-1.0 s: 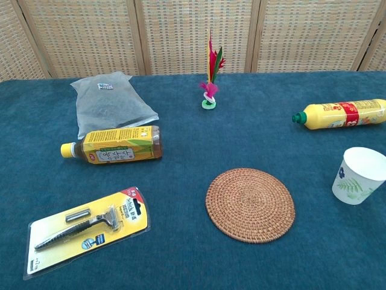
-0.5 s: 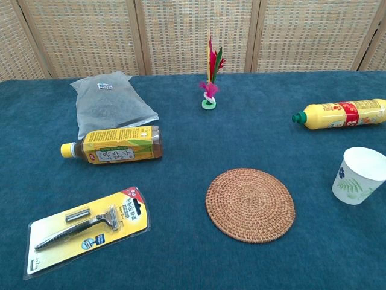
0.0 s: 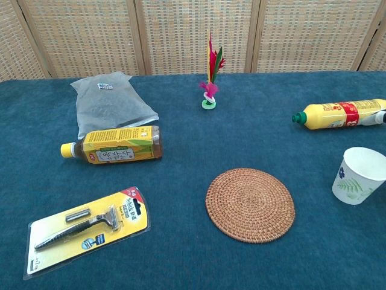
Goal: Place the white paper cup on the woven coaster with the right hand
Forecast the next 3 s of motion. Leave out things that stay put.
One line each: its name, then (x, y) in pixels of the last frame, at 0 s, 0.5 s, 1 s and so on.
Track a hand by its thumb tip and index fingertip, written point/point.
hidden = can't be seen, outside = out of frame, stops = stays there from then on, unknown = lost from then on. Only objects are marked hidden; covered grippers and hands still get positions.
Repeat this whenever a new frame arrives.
white paper cup with leaf print: (359, 175) (359, 175) (352, 173) (287, 164) (250, 184) (253, 186) (253, 186)
five-fingered robot hand: (385, 184)/(361, 123) (385, 193)/(343, 137) (361, 185)/(332, 149) (294, 175)/(268, 142) (258, 196)/(233, 163) (271, 190)/(221, 120) (371, 143)/(332, 60)

